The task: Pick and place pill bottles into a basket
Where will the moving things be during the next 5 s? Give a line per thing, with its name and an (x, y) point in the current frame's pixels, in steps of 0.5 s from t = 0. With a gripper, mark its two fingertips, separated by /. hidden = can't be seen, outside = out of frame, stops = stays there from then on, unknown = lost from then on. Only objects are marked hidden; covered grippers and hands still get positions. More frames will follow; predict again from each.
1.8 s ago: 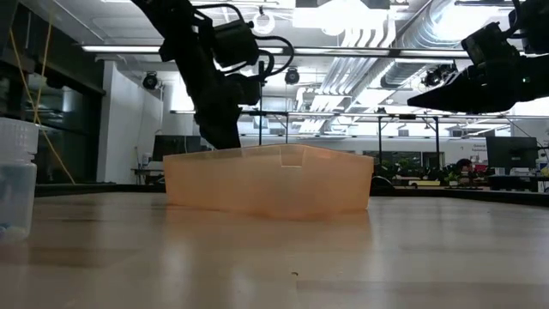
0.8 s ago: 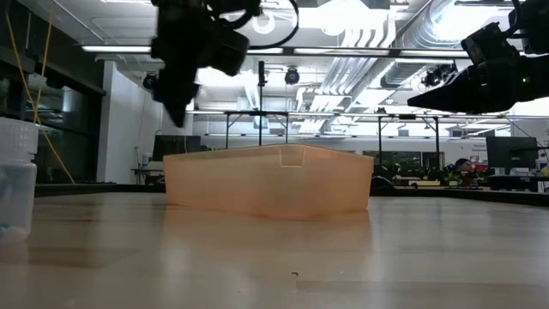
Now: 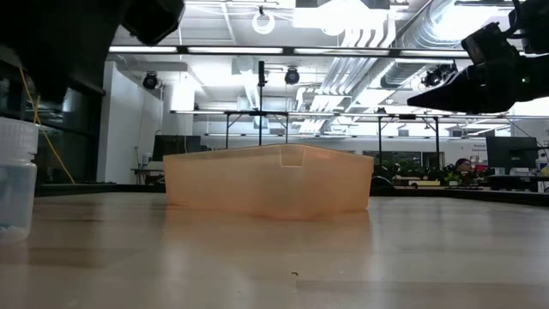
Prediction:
white-capped pill bottle: (12, 180) (7, 180) (5, 180) (4, 180) (31, 162) (95, 140) (151, 151) (206, 163) hidden hidden hidden
robot's left gripper: (56, 95)/(98, 59) outside/(53, 112) outside/(27, 123) outside (6, 171)/(7, 155) (138, 106)/(146, 93) (240, 112)/(248, 107) (223, 159)/(229, 157) (216, 163)/(223, 160) (144, 110)/(152, 102) outside

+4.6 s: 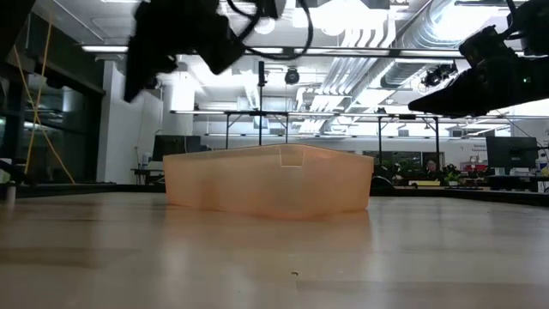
robot's left gripper: (126, 101)/(131, 91) outside outside outside outside outside outside outside outside outside outside

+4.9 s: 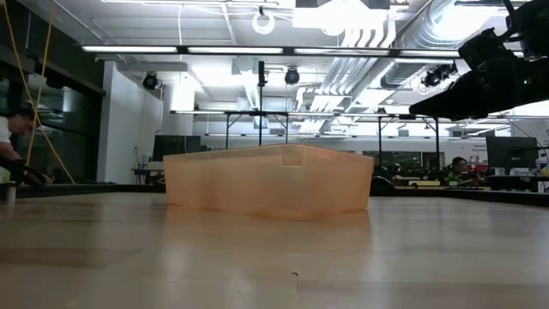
white-capped pill bottle: hidden hidden hidden (142, 78) (196, 84) (288, 95) (304, 117) (294, 137) hidden hidden hidden
robot's left gripper: outside outside outside (77, 84)/(98, 72) (203, 96)/(222, 98) (289, 107)/(308, 106) (301, 122)/(320, 119) (282, 143)/(299, 144) (281, 144)/(305, 143) (277, 81)/(294, 73) (282, 50)/(283, 49)

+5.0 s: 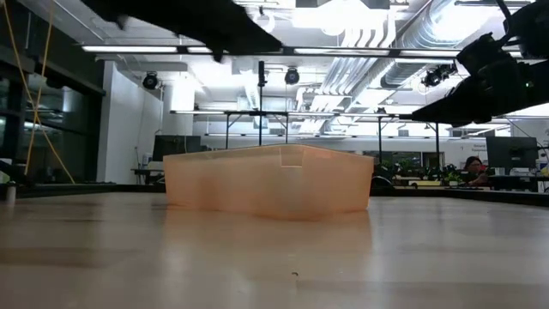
robot's left gripper: (282, 50)/(283, 49) (187, 50)/(187, 49) (150, 65)/(149, 63) (148, 83)/(147, 82) (143, 73)/(142, 71) (127, 63)/(124, 61) stops
robot's right gripper: (413, 115)/(411, 116) (408, 102)/(408, 103) (406, 94)/(406, 95) (408, 110)/(407, 111) (415, 87)/(415, 87) (423, 71)/(423, 71) (425, 82)/(425, 82) stops

